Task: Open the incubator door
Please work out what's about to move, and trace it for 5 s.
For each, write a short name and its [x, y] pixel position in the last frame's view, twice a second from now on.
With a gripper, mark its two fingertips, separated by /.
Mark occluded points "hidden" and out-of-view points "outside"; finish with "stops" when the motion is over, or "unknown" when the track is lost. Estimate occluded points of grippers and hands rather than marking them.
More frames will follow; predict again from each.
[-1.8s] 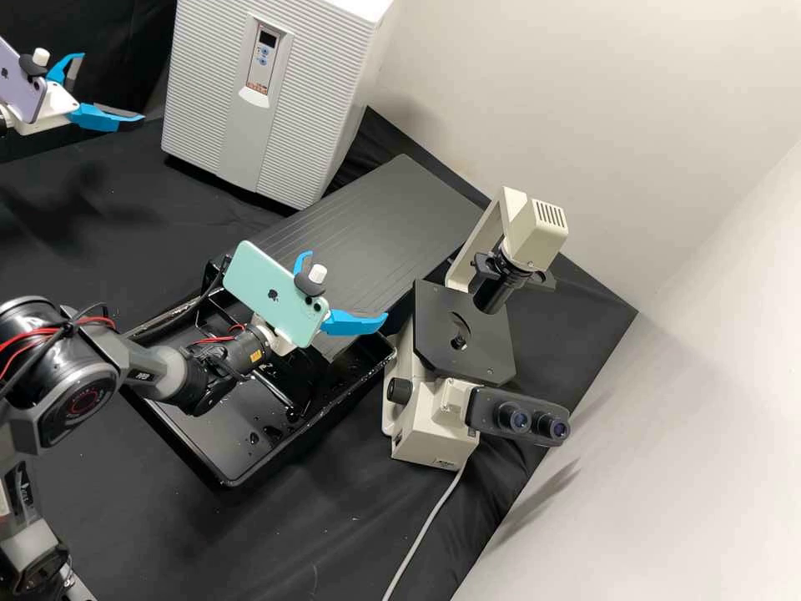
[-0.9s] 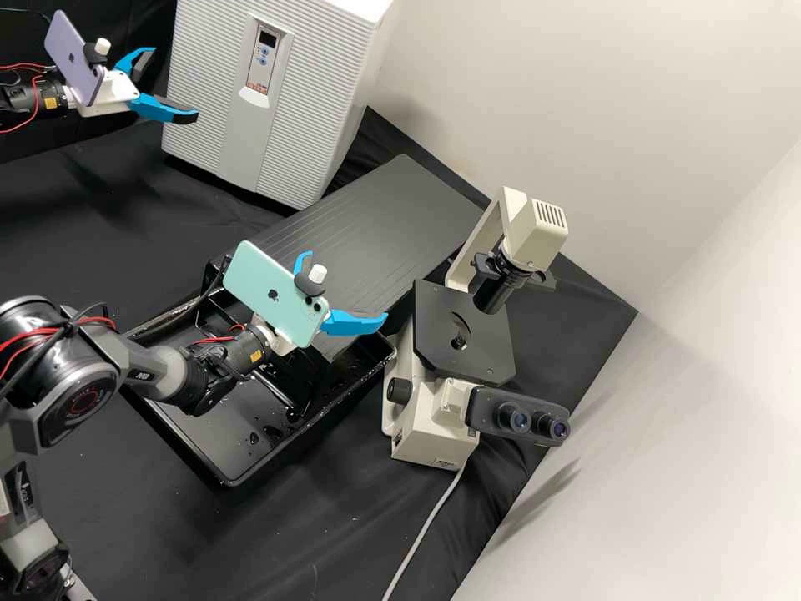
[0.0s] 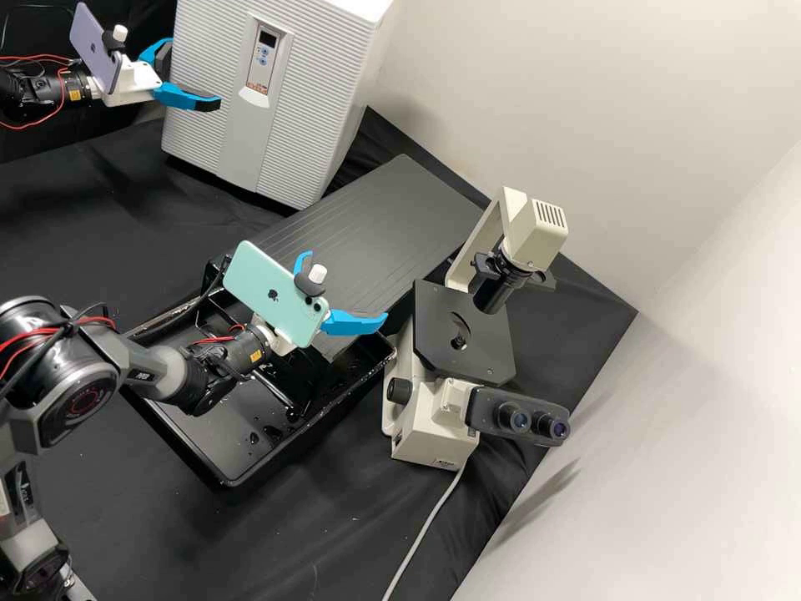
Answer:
left gripper: [173, 40]/[220, 103] [173, 40]/[222, 101] [173, 41]/[222, 101] [173, 41]/[222, 101] [173, 41]/[222, 101] [173, 43]/[222, 98] [174, 43]/[218, 88] [175, 44]/[212, 76] [175, 49]/[204, 75] [173, 51]/[200, 75] [164, 69]/[185, 91]

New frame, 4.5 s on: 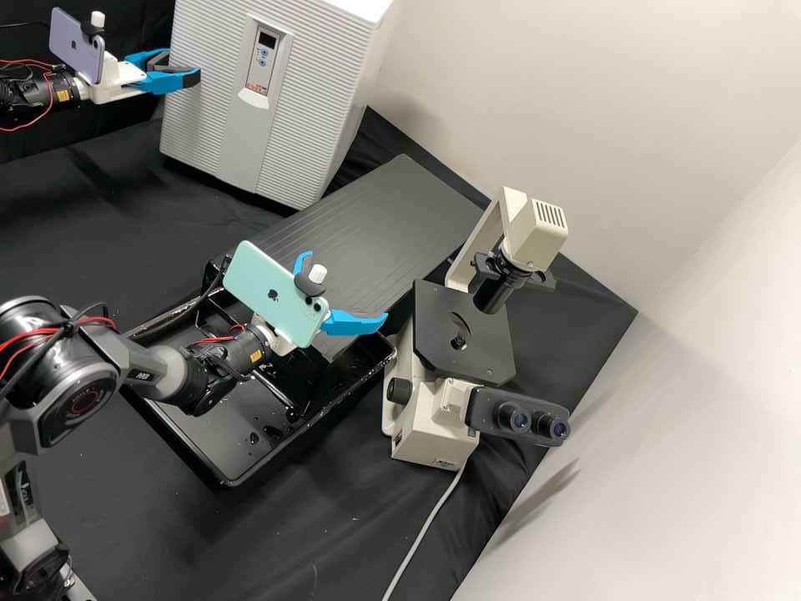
white ribbed incubator door: [262, 91] [258, 96] [254, 101] [258, 106] [262, 111] [262, 111] [262, 111] [262, 111] [263, 113] [271, 121] [282, 130]
left gripper: [173, 51]/[200, 75] [164, 69]/[185, 91] [155, 88]/[170, 106] [152, 95]/[162, 111] [149, 103]/[154, 116] [139, 95]/[144, 108] [123, 81]/[130, 94] [132, 81]/[140, 95] [158, 100]/[164, 114] [176, 124]/[180, 139] [182, 136]/[186, 151]

